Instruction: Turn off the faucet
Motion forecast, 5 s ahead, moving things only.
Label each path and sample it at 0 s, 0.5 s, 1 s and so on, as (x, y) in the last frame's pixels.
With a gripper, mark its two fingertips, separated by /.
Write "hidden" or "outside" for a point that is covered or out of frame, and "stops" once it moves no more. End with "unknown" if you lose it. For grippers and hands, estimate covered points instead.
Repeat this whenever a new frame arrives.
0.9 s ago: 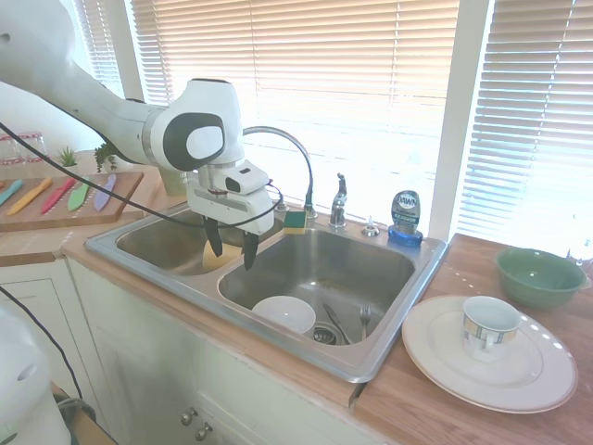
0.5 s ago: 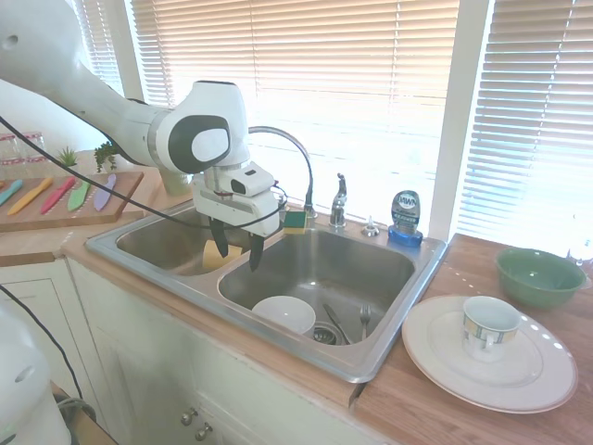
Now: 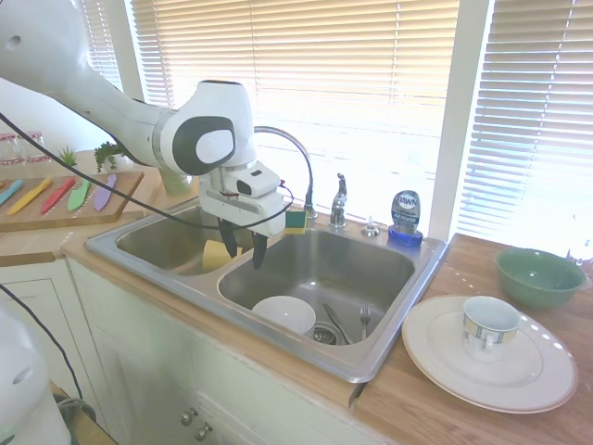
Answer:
robot gripper with black fingers: (233, 258)/(256, 270) (256, 244)/(268, 249) (289, 216)/(292, 217) (323, 181)/(326, 182) (339, 173)/(342, 174) (338, 179)/(341, 180) (319, 186)/(322, 187) (313, 188)/(316, 189) (338, 172)/(341, 173) (340, 179)/(342, 180) (327, 189)/(329, 190)

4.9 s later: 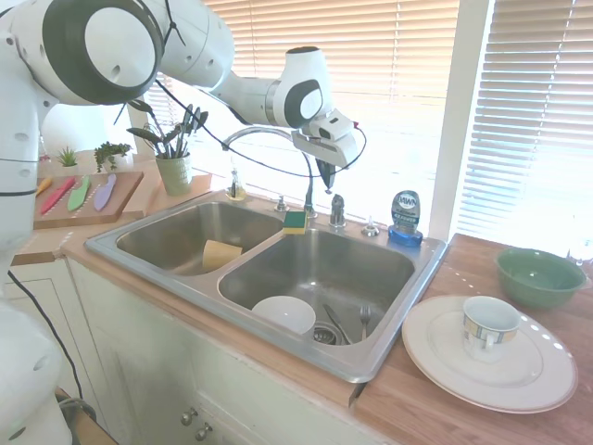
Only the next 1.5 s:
robot gripper with black fingers: (327, 188)/(330, 189) (324, 194)/(327, 195) (304, 214)/(307, 214) (284, 233)/(287, 234)

